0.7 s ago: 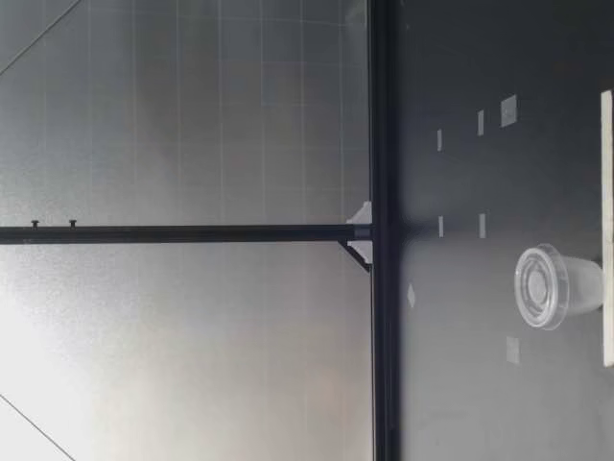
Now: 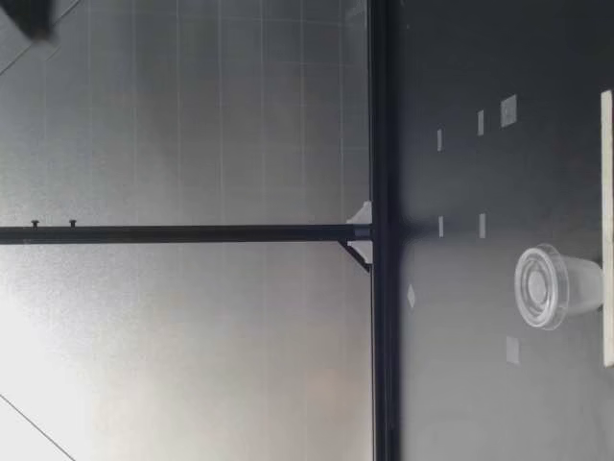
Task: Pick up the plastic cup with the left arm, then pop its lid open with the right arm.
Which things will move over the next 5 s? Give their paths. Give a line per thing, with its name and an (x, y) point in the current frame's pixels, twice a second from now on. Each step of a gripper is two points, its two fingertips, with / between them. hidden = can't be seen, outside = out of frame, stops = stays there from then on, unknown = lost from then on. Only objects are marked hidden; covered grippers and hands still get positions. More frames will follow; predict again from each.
clear plastic cup: (564, 286) (564, 286) (564, 286) (564, 286) (564, 286) (564, 286) (564, 282) (557, 281) (559, 286) (561, 289) (480, 304)
clear plastic lid: (540, 287) (540, 287) (540, 287) (540, 287) (540, 287) (540, 287) (540, 283) (547, 263) (556, 261) (555, 267) (468, 281)
left gripper: outside outside outside (398, 419)/(378, 405) (487, 385)/(460, 370) (540, 352)/(509, 344) (567, 329)/(534, 326) (574, 310)/(538, 309) (582, 296)/(536, 299) (601, 279)/(532, 295) (519, 294)/(471, 303)
right gripper: (46, 40)/(40, 37) (203, 127)/(198, 124) (360, 214)/(355, 211) (479, 267)/(475, 265) (510, 271)/(506, 267) (515, 274)/(511, 270) (519, 278)/(515, 274) (544, 254)/(541, 251) (555, 250)/(551, 247) (558, 257)/(554, 255) (461, 217)/(454, 213)

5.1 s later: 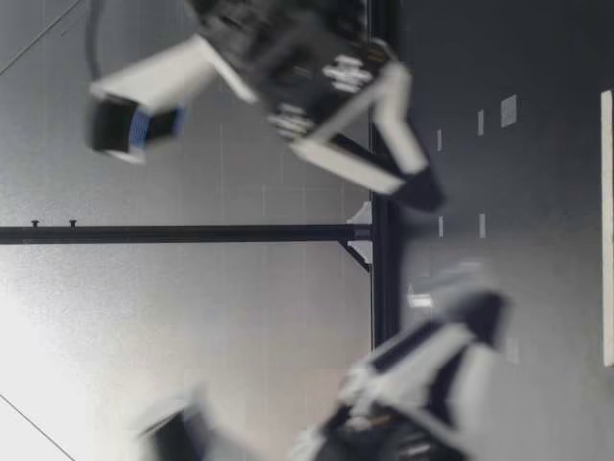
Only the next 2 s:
clear plastic cup: (460, 307) (357, 312) (298, 315) (303, 316) (303, 317)
clear plastic lid: (446, 285) (339, 296) (284, 287) (387, 240) (522, 204)
left gripper: (499, 298)/(456, 305) (389, 297)/(358, 308) (326, 296)/(303, 309) (333, 296)/(310, 310) (335, 297)/(311, 310)
right gripper: (436, 207)/(429, 203) (315, 246)/(372, 249) (175, 247)/(278, 262) (65, 196)/(178, 226) (53, 172)/(161, 206)

